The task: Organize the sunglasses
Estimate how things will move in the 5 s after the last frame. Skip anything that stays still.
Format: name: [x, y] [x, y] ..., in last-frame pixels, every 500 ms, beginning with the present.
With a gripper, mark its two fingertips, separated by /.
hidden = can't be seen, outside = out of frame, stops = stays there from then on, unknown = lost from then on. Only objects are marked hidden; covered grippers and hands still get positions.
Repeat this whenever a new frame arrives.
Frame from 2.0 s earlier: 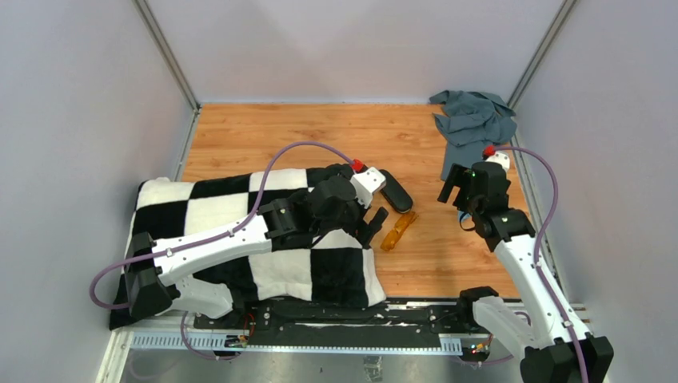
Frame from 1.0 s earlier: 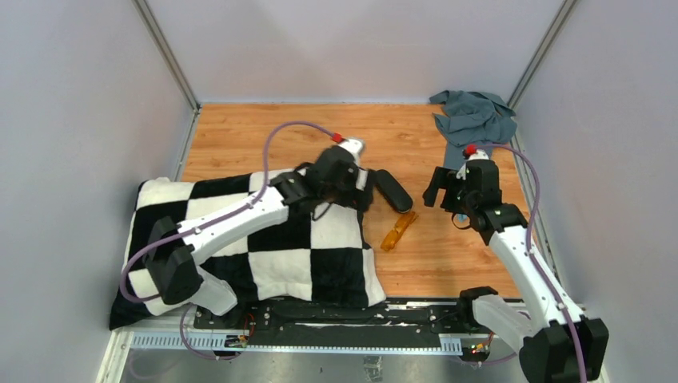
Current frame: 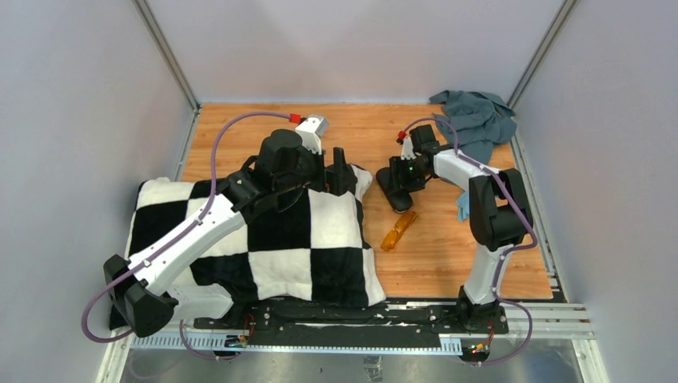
black glasses case: [394, 189] [425, 182] [435, 190] [430, 192] [432, 189] [433, 185] [430, 183] [429, 186] [430, 188] [424, 177] [415, 163]
robot's left gripper: [329, 170]/[356, 178] [332, 171]/[359, 179] [335, 175]/[362, 182] [335, 178]/[362, 185] [335, 179]/[362, 187] [335, 181]/[362, 189] [336, 183]/[362, 190] [337, 185]/[363, 193] [340, 187]/[366, 194] [341, 187]/[366, 193] [347, 161]/[373, 168]
robot's right gripper: [389, 194]/[402, 193] [422, 187]/[434, 188] [426, 197]/[443, 195] [412, 200]/[434, 199] [422, 185]/[445, 190] [432, 188]/[453, 197] [421, 188]/[440, 197] [417, 190]/[440, 199] [420, 195]/[441, 200] [423, 198]/[441, 202] [408, 173]/[422, 177]

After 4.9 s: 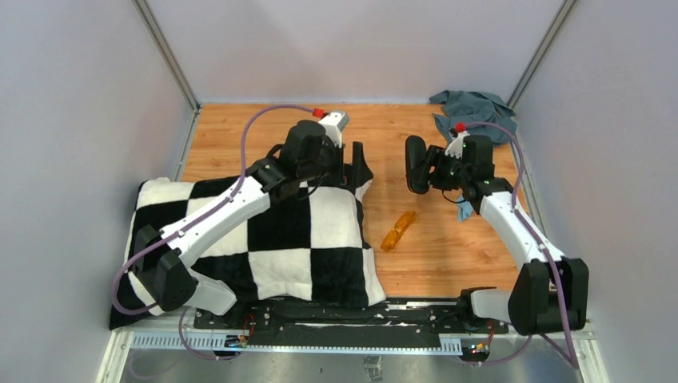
black glasses case: [416, 164] [406, 154] [398, 148] [393, 151] [387, 154] [385, 154] [381, 152] [379, 148] [381, 146] [381, 147] [385, 155]
robot's left gripper: [345, 168]/[371, 175] [361, 140]/[381, 144] [382, 151]/[393, 152] [385, 147]/[391, 144] [387, 147]/[387, 140] [387, 145]/[387, 140] [380, 145]/[376, 138] [374, 145]/[370, 141] [371, 146]/[367, 146] [371, 146]/[367, 146] [374, 152]/[369, 152]
robot's right gripper: [408, 175]/[423, 179] [402, 164]/[405, 170] [400, 157]/[394, 166] [394, 160]/[388, 167] [389, 165]/[383, 172] [388, 165]/[382, 172] [389, 158]/[381, 169] [392, 150]/[382, 163] [396, 144]/[384, 158] [396, 144]/[384, 158] [397, 141]/[380, 163]

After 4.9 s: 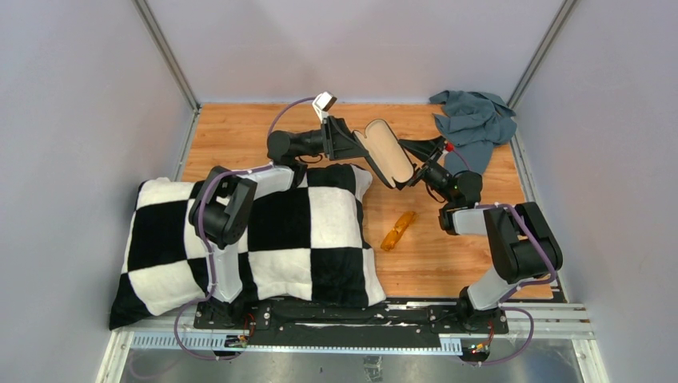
black glasses case: [385, 154] [385, 156] [383, 161] [383, 161] [387, 161] [404, 163] [407, 169] [402, 178] stops
robot's left gripper: [374, 152]/[369, 152] [374, 154]/[368, 153] [373, 159]/[368, 156] [373, 159]/[368, 157] [374, 158]/[369, 155] [357, 147]/[351, 138] [339, 137]/[345, 130] [349, 147]/[354, 143] [350, 149]/[355, 145] [354, 154]/[365, 152] [325, 144]/[345, 145]
robot's right gripper: [397, 141]/[380, 162] [418, 141]/[406, 159] [412, 156]/[424, 157] [390, 177]/[397, 174] [398, 173]/[398, 173] [421, 169]/[422, 168] [427, 173]/[429, 172] [419, 177]/[419, 177] [418, 172]/[437, 149] [416, 145]/[447, 139] [381, 170]/[404, 174]

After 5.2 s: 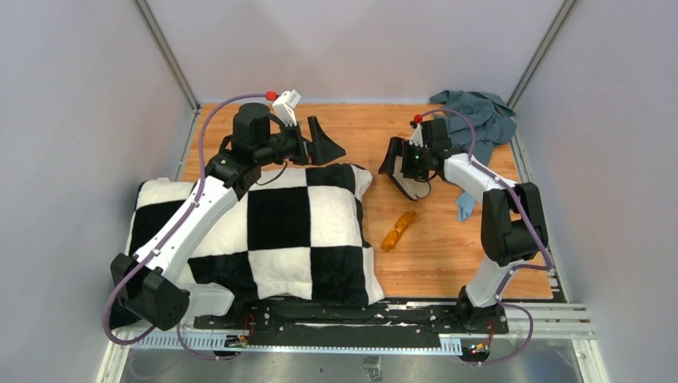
orange sunglasses: [398, 231] [398, 231] [398, 231] [398, 231] [398, 231] [395, 229] [376, 217] stops
small light blue cleaning cloth: [465, 205] [465, 205] [465, 205] [465, 205] [465, 205] [465, 205] [465, 205] [465, 205] [465, 205] [461, 207] [439, 224]
robot's left gripper: [323, 150]/[344, 151] [324, 153]/[345, 153] [323, 154]/[344, 155] [323, 155]/[344, 156] [350, 180]/[372, 189] [352, 182]/[374, 190] [351, 181]/[374, 189] [363, 180]/[387, 192] [384, 203]/[407, 219] [384, 205]/[407, 221] [378, 203]/[403, 219]
robot's right gripper: [379, 172]/[402, 176] [388, 187]/[412, 191] [398, 180]/[424, 181] [402, 173]/[429, 172] [432, 199]/[458, 208] [387, 233]/[408, 242] [361, 211]/[380, 219] [433, 186]/[458, 201] [463, 200]/[476, 206] [467, 201]/[467, 201] [429, 226]/[434, 229]

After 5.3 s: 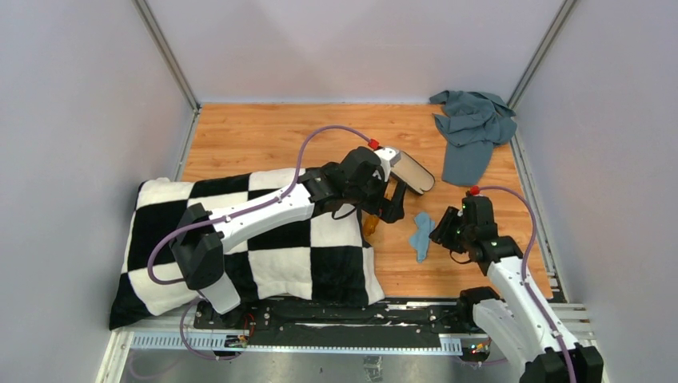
small light blue cleaning cloth: [423, 235] [422, 237] [422, 238] [422, 238] [422, 238] [422, 238] [422, 238] [426, 236] [435, 242] stops
robot's left gripper: [377, 200]/[403, 214] [350, 185]/[378, 190] [352, 190]/[379, 194] [353, 191]/[380, 195] [354, 192]/[381, 195] [355, 192]/[382, 196] [356, 195]/[383, 199] [373, 207]/[399, 215] [395, 227]/[418, 237] [412, 254]/[431, 264] [427, 265]/[437, 267]
robot's right gripper: [430, 235]/[440, 239] [408, 240]/[417, 239] [405, 239]/[412, 239] [407, 236]/[407, 236] [406, 232]/[412, 231] [405, 240]/[412, 240] [411, 240]/[411, 240] [437, 235]/[437, 235] [455, 248]/[455, 248] stops

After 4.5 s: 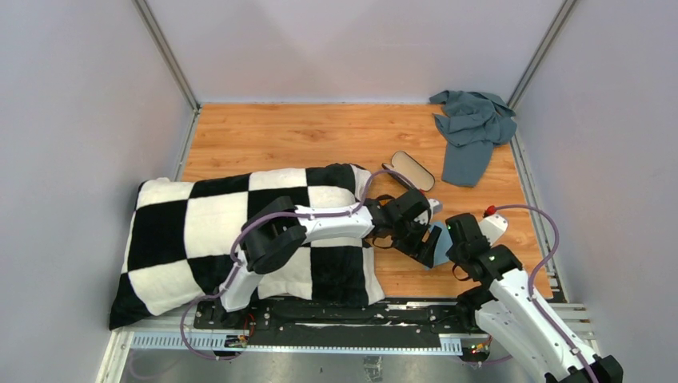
small light blue cleaning cloth: [439, 243] [439, 243] [431, 229] [415, 217] [402, 230] [399, 234] [400, 234] [407, 237] [414, 246] stops
robot's left gripper: [414, 256]/[432, 265] [428, 265]/[436, 267] [419, 238]/[419, 239] [415, 195]/[415, 195] [384, 240]/[398, 249] [385, 217]/[399, 223] [386, 216]/[401, 222] [387, 218]/[401, 224] [389, 228]/[403, 234] [394, 220]/[405, 224] [393, 224]/[400, 226]
robot's right gripper: [458, 252]/[458, 252] [456, 250]/[456, 250] [449, 242]/[449, 242] [440, 203]/[440, 203] [441, 240]/[446, 244] [418, 251]/[426, 253] [419, 245]/[419, 245] [434, 246]/[434, 246] [436, 261]/[443, 265] [435, 233]/[444, 236] [435, 223]/[445, 227]

